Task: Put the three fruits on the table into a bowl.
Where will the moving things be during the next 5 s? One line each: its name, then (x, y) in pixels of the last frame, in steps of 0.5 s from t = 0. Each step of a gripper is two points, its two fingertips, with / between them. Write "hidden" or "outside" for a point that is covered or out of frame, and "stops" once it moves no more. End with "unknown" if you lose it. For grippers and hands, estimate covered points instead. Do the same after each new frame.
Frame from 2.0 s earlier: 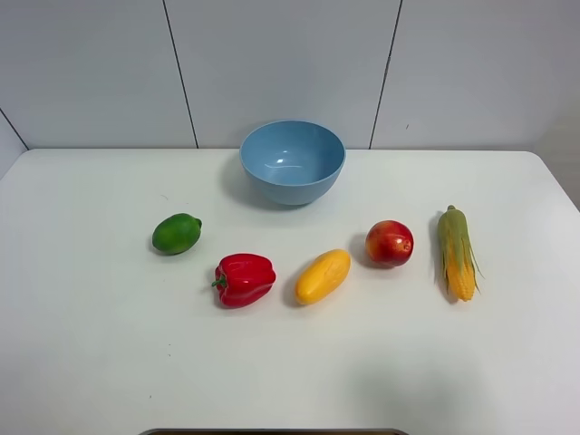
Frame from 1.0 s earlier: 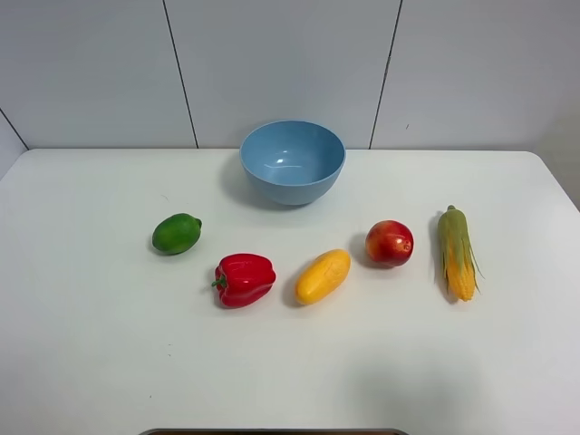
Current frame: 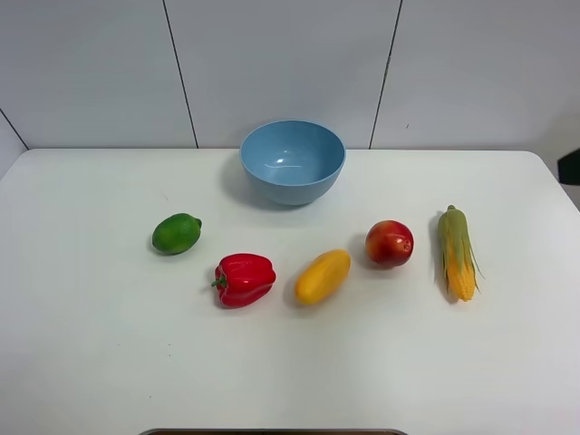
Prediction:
red nectarine: (390, 244) (390, 244) (390, 244) (390, 244) (390, 244) (390, 244) (390, 244) (390, 244) (391, 244) (391, 229) (400, 187)
right gripper: (559, 174)/(578, 167) (498, 192)/(530, 183) (436, 210)/(480, 199) (375, 229)/(430, 215) (367, 241)/(422, 227) (363, 251)/(417, 237) (361, 258)/(413, 245) (363, 258)/(412, 245) (365, 258)/(411, 246) (365, 244)/(412, 230) (369, 199)/(422, 186)

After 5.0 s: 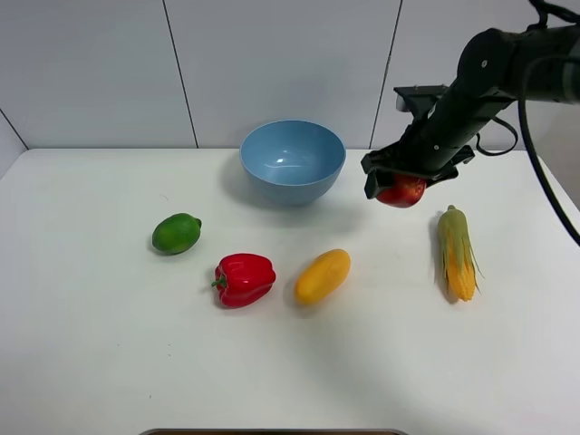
red nectarine: (401, 183) (376, 116) (338, 117) (308, 127) (304, 136) (294, 159) (285, 173) (281, 172) (293, 168) stops
right gripper: (370, 195)/(423, 182) (344, 123)/(401, 114) (309, 122)/(358, 115) (282, 135)/(326, 125) (279, 141)/(323, 131) (278, 142)/(325, 131) (284, 122)/(334, 109) (288, 142)/(339, 118) (292, 207)/(327, 165) (328, 276)/(340, 223) (325, 283)/(334, 234)

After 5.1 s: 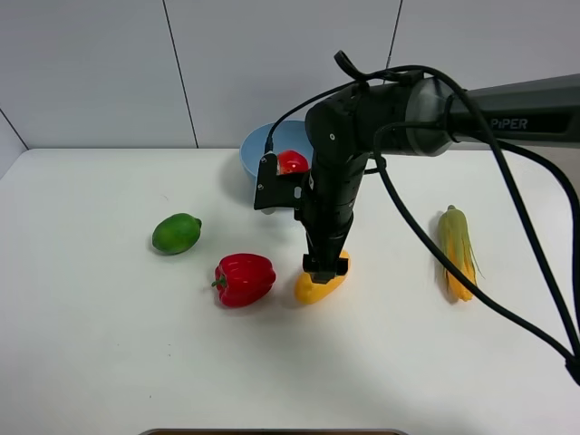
yellow mango: (323, 276) (323, 276) (333, 287) (334, 288) (334, 288) (334, 288) (334, 289) (334, 289) (331, 284) (336, 238) (328, 151)
right gripper: (322, 281)/(331, 234) (319, 292)/(327, 249) (322, 305)/(328, 263) (323, 309)/(331, 266) (324, 313)/(334, 270) (325, 315)/(336, 274) (325, 314)/(337, 278) (325, 313)/(337, 278) (322, 309)/(334, 274) (326, 267)/(340, 232) (309, 174)/(333, 146)

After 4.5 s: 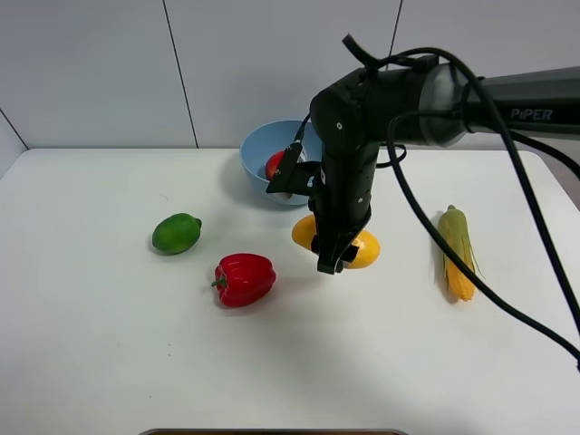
yellow mango: (336, 242) (328, 154) (313, 110) (301, 134) (309, 159) (308, 170) stops
right gripper: (326, 271)/(341, 236) (310, 178)/(333, 150) (289, 129)/(318, 109) (274, 143)/(306, 126) (276, 149)/(316, 131) (302, 130)/(353, 108) (356, 79)/(423, 53) (433, 62)/(512, 45) (509, 132)/(578, 120) outside outside

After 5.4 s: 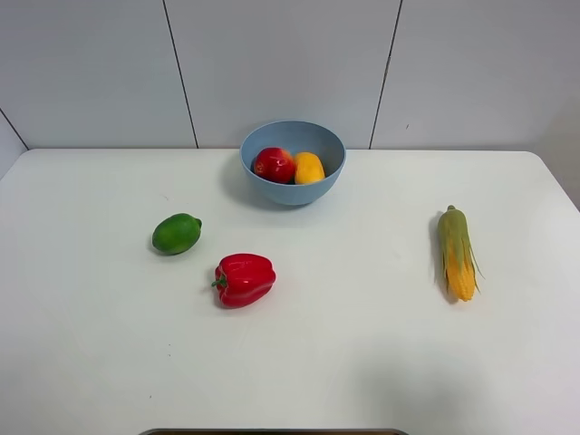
left gripper: outside outside outside outside outside outside (89, 175)/(65, 158) (138, 202)/(120, 182) (174, 223)/(157, 202) (185, 236)/(167, 213) (190, 248)/(171, 221)

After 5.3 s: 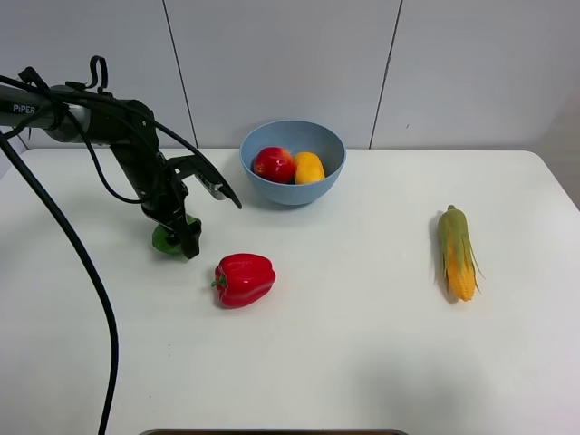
green lime: (177, 234) (177, 234) (176, 233) (174, 233) (173, 230) (169, 203) (182, 148) (219, 94) (245, 101) (267, 124) (285, 140)
left gripper: (193, 256)/(173, 227) (192, 258)/(174, 229) (190, 257)/(175, 231) (188, 256)/(175, 232) (187, 253)/(174, 229) (186, 226)/(171, 204) (203, 171)/(187, 150) (244, 115)/(227, 96) (270, 118)/(253, 100) (293, 136)/(277, 120) (311, 150)/(295, 134)

